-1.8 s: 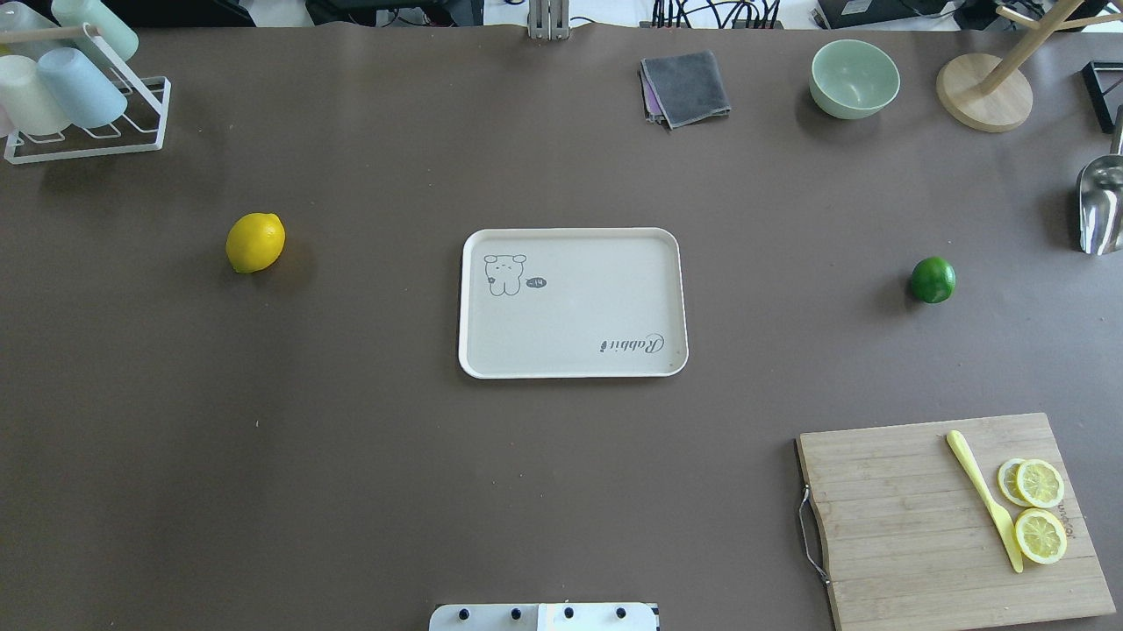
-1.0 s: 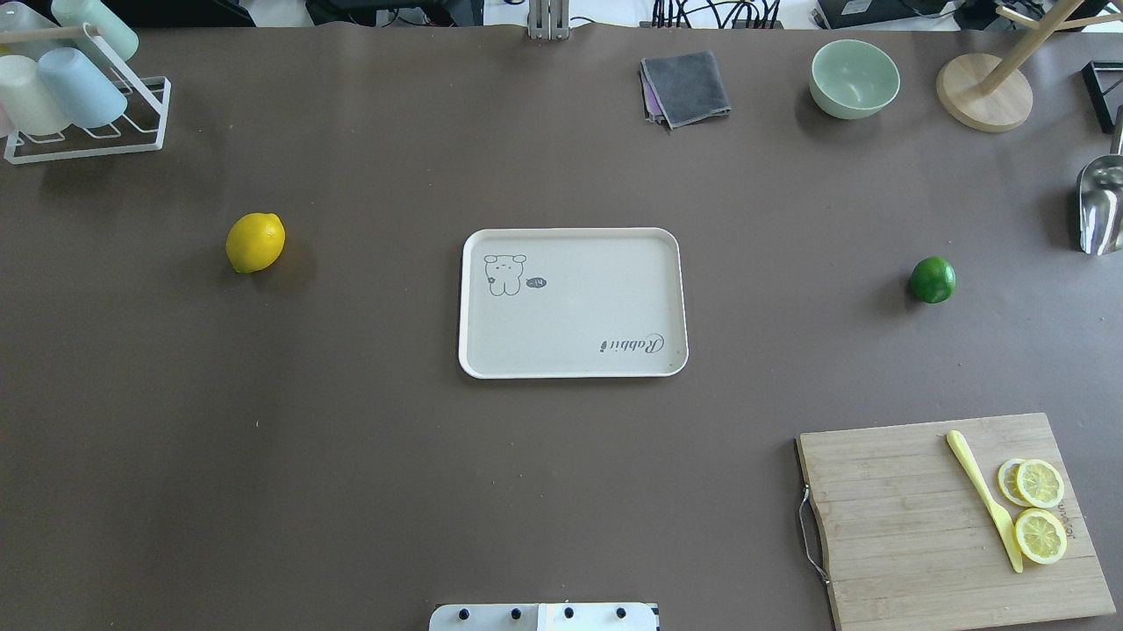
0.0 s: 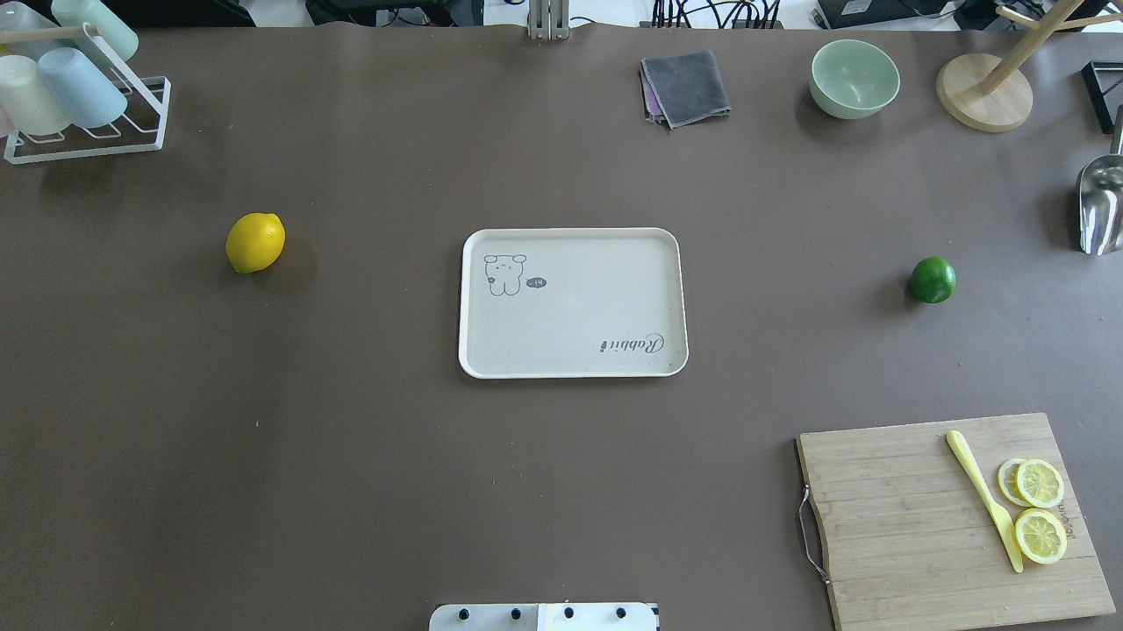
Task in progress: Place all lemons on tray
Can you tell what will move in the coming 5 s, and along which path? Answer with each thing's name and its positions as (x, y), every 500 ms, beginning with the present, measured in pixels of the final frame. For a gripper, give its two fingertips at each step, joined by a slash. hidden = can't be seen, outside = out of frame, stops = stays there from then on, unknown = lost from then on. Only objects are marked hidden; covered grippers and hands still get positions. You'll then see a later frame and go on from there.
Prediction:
robot's left gripper: outside outside outside outside outside outside outside (26, 163)/(88, 162) (69, 166)/(130, 164) (107, 179)/(168, 177) (125, 184)/(185, 183)
robot's right gripper: outside outside outside outside outside outside outside (1044, 226)/(1111, 228) (954, 244)/(1020, 251) (909, 261)/(973, 268) (902, 281)/(965, 285)

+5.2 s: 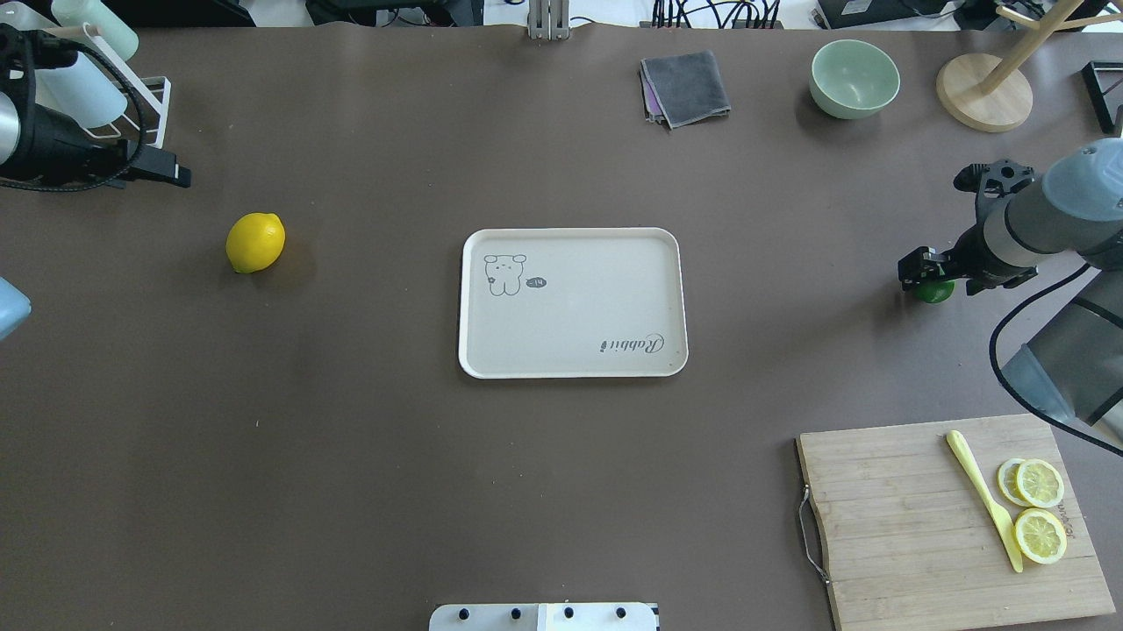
yellow lemon: (256, 242) (256, 242) (256, 242) (256, 242) (256, 242) (256, 242) (256, 241) (261, 226) (354, 212) (460, 239) (497, 267)
green lime: (932, 279) (929, 257) (926, 236) (923, 220) (924, 216) (922, 214) (917, 213) (900, 206) (821, 220) (742, 232) (680, 253)
robot's left gripper: (129, 181)/(188, 181) (129, 181)/(189, 181) (144, 190)/(203, 191) (210, 221)/(267, 228) (206, 231)/(258, 252) (220, 225)/(272, 247) (237, 230)/(287, 251) (250, 218)/(289, 232) (338, 201)/(382, 205) (446, 232)/(492, 231) (475, 259)/(520, 258)
robot's right gripper: (903, 287)/(966, 290) (898, 284)/(936, 287) (895, 247)/(934, 252) (887, 232)/(927, 237) (887, 228)/(929, 234) (884, 222)/(926, 229) (877, 222)/(920, 229) (862, 217)/(904, 223) (785, 231)/(828, 235) (708, 244)/(749, 246) (655, 263)/(693, 266)

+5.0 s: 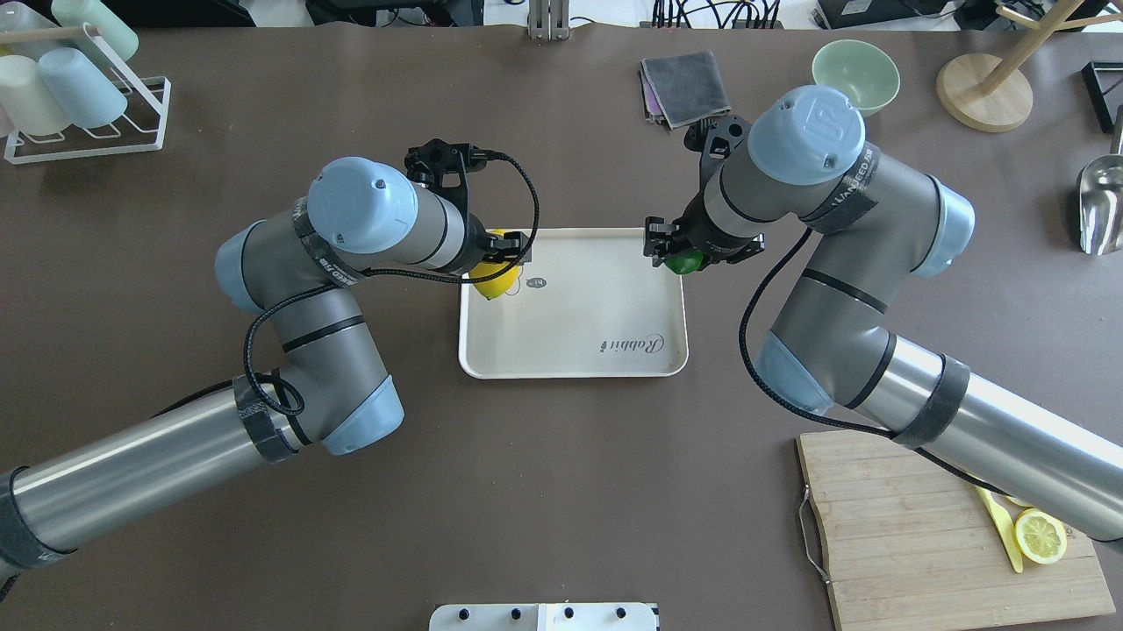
yellow lemon: (497, 266) (500, 278) (503, 286) stops
green lime: (683, 252) (655, 261) (641, 273) (636, 280) stops
robot's left gripper: (474, 258)/(519, 257) (481, 272)/(525, 271) (477, 276)/(529, 276) (472, 272)/(533, 272) (464, 258)/(524, 261) (373, 198)/(431, 214) (259, 170)/(317, 193) (118, 191)/(177, 217) outside outside outside
robot's right gripper: (658, 262)/(697, 265) (630, 270)/(667, 273) (616, 284)/(653, 286) (616, 291)/(652, 293) (603, 257)/(664, 265) (671, 209)/(734, 212) (803, 194)/(866, 197) (959, 234)/(1024, 229) (1105, 279)/outside outside outside

